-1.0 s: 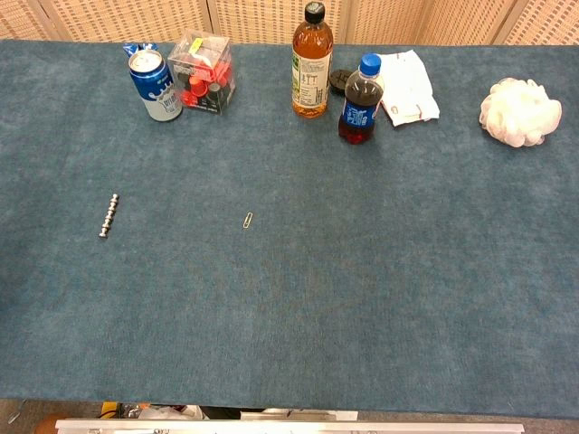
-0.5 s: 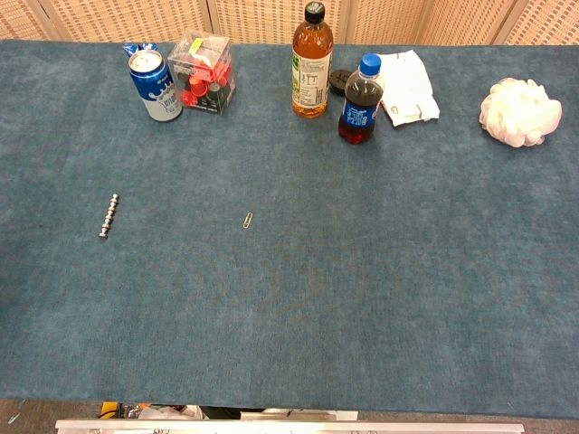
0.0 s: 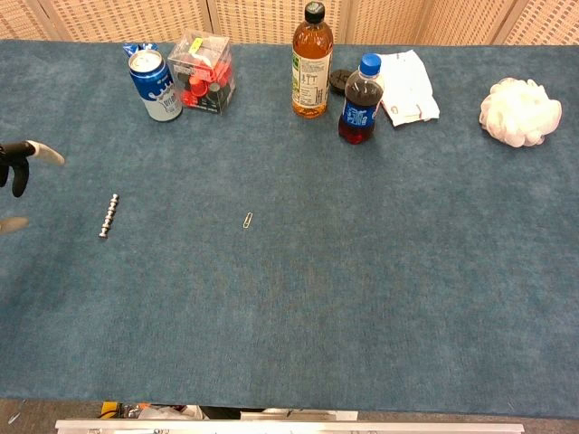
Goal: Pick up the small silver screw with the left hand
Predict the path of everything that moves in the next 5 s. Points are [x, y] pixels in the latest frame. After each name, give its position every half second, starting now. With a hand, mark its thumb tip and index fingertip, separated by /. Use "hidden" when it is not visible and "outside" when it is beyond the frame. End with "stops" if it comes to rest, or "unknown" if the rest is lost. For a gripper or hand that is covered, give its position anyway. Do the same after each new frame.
small silver screw: [109, 215] [109, 215] [109, 215] [111, 215] [119, 215] [128, 212] [128, 212] [128, 212] [112, 225] [106, 230] [106, 230]
five-fingered robot hand: [27, 221]/[63, 162] [52, 213]/[79, 209] [67, 230]/[92, 226] [80, 233]/[101, 230] [98, 229]/[118, 226] [102, 206]/[129, 199] [116, 203]/[143, 193] [107, 203]/[131, 194] [78, 217]/[100, 212] [72, 220]/[93, 207] [84, 218]/[97, 204]

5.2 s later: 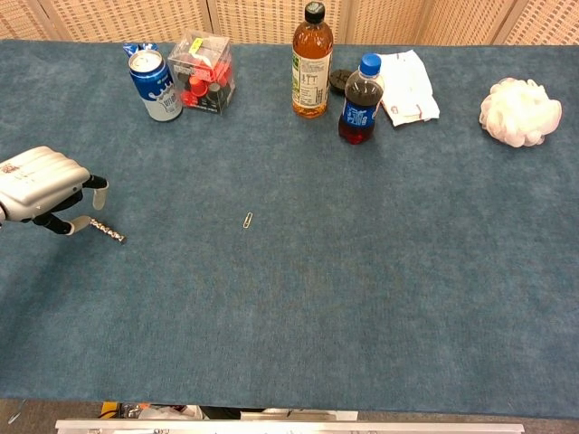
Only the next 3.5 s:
small silver screw: [106, 230] [106, 230] [106, 230] [106, 230] [105, 230] [108, 230] [112, 224] [129, 209]
five-fingered robot hand: [90, 219]/[98, 208] [93, 231]/[103, 215] [92, 229]/[100, 215] [92, 231]/[97, 218] [93, 230]/[96, 220] [96, 229]/[97, 221] [98, 221]/[99, 213] [115, 205]/[115, 197]

